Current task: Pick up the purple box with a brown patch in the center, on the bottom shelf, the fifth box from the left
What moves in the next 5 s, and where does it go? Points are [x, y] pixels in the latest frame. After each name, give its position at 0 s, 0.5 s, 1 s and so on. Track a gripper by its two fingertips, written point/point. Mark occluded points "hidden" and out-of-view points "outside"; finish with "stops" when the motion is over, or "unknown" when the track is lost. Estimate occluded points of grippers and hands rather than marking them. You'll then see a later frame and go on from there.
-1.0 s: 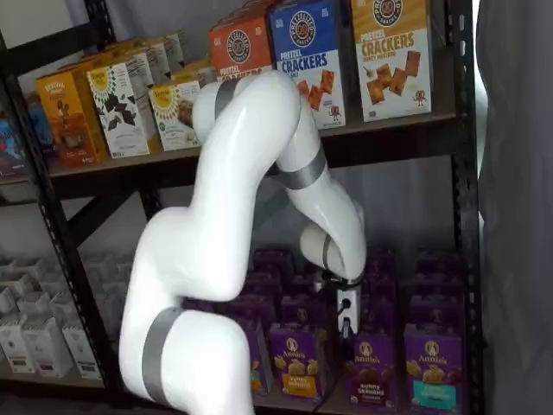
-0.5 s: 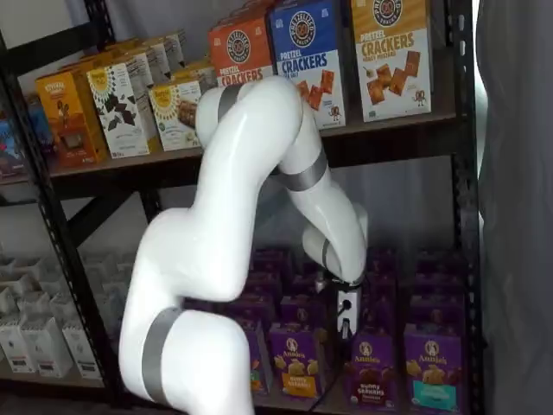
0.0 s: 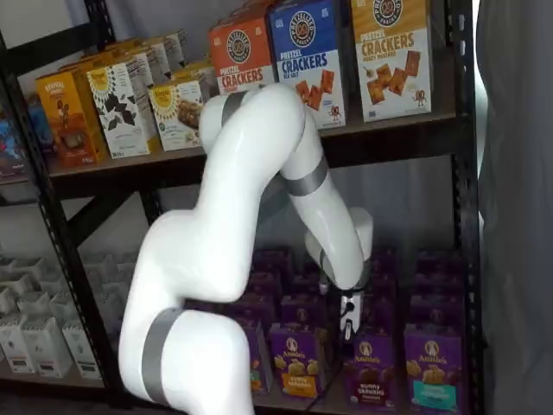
purple box with brown patch: [371, 370] [371, 370] [371, 370] [371, 370] [371, 370] [371, 370] [371, 370] [369, 370] [367, 371] [365, 373] [357, 375]
gripper: [347, 353]/[351, 322] [351, 350]/[355, 319] [359, 356]/[362, 326] [362, 361]/[364, 330] [362, 361]/[364, 331] [362, 358]/[364, 335] [361, 356]/[363, 337] [362, 354]/[363, 339] [362, 354]/[363, 341] [360, 354]/[361, 344] [350, 356]/[351, 346]

